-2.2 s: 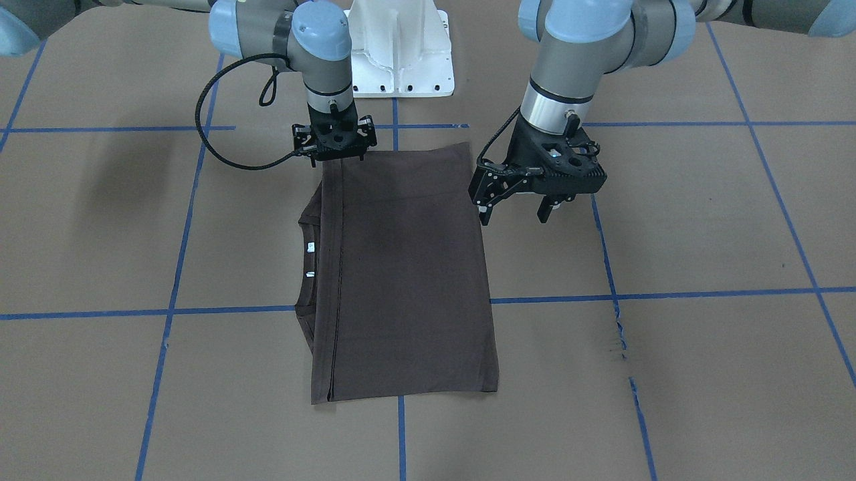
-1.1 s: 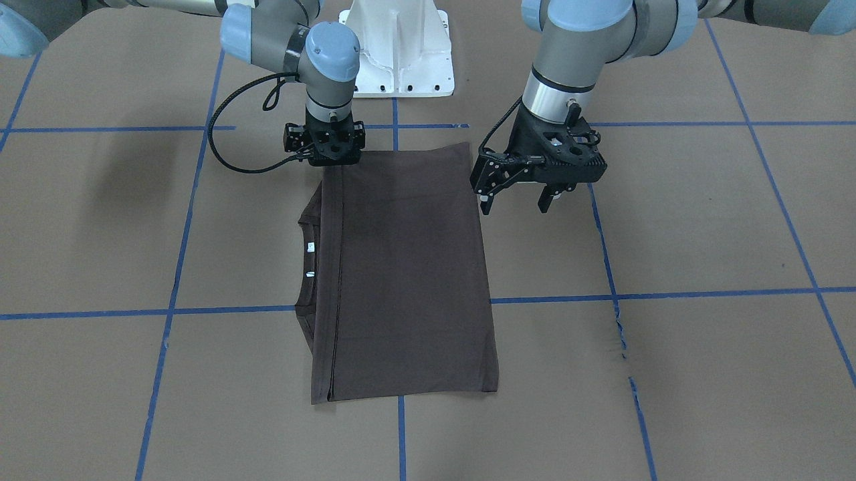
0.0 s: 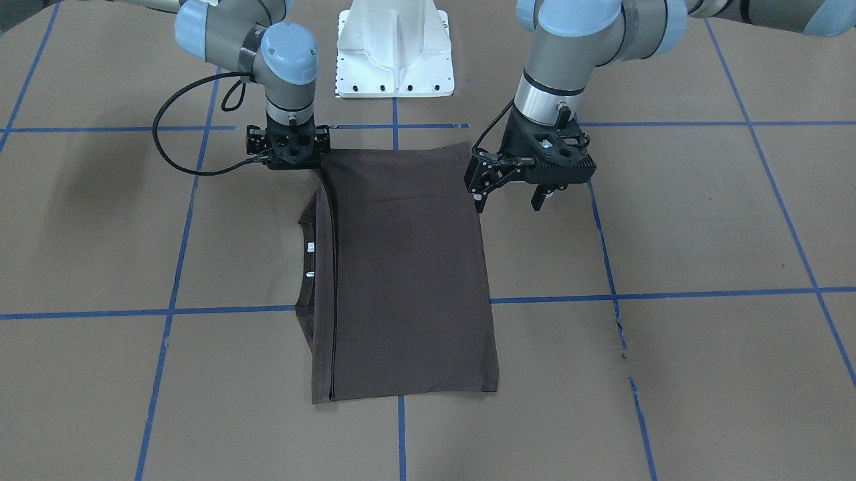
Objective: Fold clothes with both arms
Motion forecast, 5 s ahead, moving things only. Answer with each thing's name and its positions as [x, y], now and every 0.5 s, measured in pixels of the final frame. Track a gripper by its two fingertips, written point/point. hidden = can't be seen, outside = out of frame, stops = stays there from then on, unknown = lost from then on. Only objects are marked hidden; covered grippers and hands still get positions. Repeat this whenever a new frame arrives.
robot's left gripper: [532, 209]/[480, 210] [530, 207]/[478, 208] [525, 193]/[479, 197] [485, 154]/[450, 164] [473, 143]/[441, 154] [471, 148]/[448, 156] [460, 153]/[459, 153] [460, 145]/[459, 145] stops
robot's right gripper: [311, 161]/[267, 162] [296, 158]/[251, 160] [331, 156]/[282, 163] [338, 153]/[288, 163] [337, 153]/[285, 162] [337, 153]/[286, 162] [337, 153]/[286, 162] [348, 147]/[300, 146] [354, 147]/[316, 134] [352, 160]/[316, 144] [348, 165]/[312, 149]

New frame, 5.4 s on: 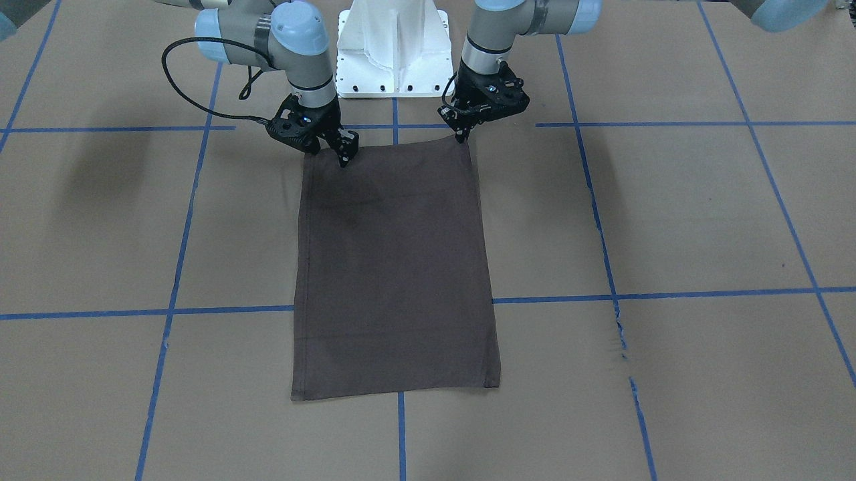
dark brown T-shirt: [395, 273] [393, 269] [395, 263] [396, 256] [403, 216] [405, 227] [405, 247] [403, 273] [397, 273] stops
robot's left gripper: [461, 141]/[460, 141] [461, 141]/[460, 142] [462, 141]/[461, 141] [462, 125]/[461, 125] [457, 81]/[456, 81] [461, 96]/[460, 96] [479, 175]/[478, 175] [508, 279]/[498, 283] [543, 298]/[502, 310] [623, 290]/[572, 294] outside/[786, 268]
robot's right gripper: [347, 165]/[315, 151] [341, 164]/[326, 157] [342, 160]/[340, 160] [349, 142]/[348, 141] [350, 108]/[348, 108] [343, 133]/[341, 133] [343, 209]/[341, 209] [338, 308]/[330, 304] [325, 347]/[285, 329] [218, 378]/[161, 366] outside

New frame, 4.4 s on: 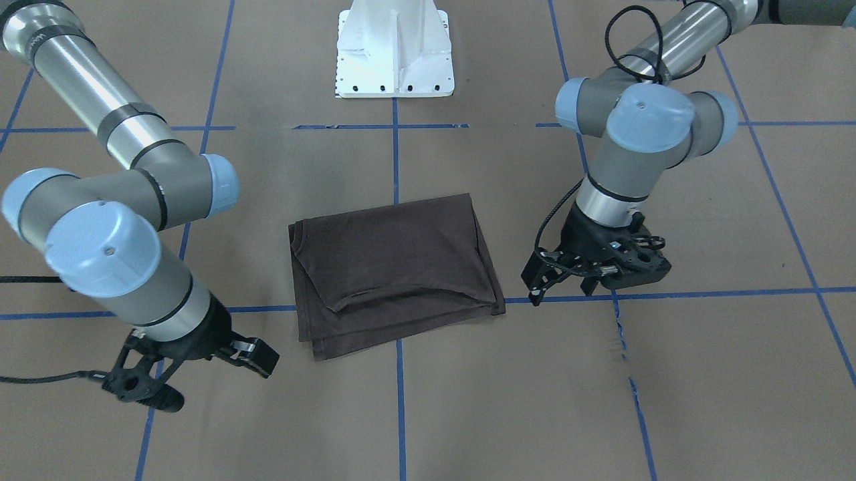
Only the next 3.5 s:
robot's left gripper: [582, 294]/[533, 303] [781, 284]/[717, 279] outside outside outside outside outside outside
robot's right gripper: [268, 370]/[217, 354] [53, 369]/outside outside outside outside outside outside outside

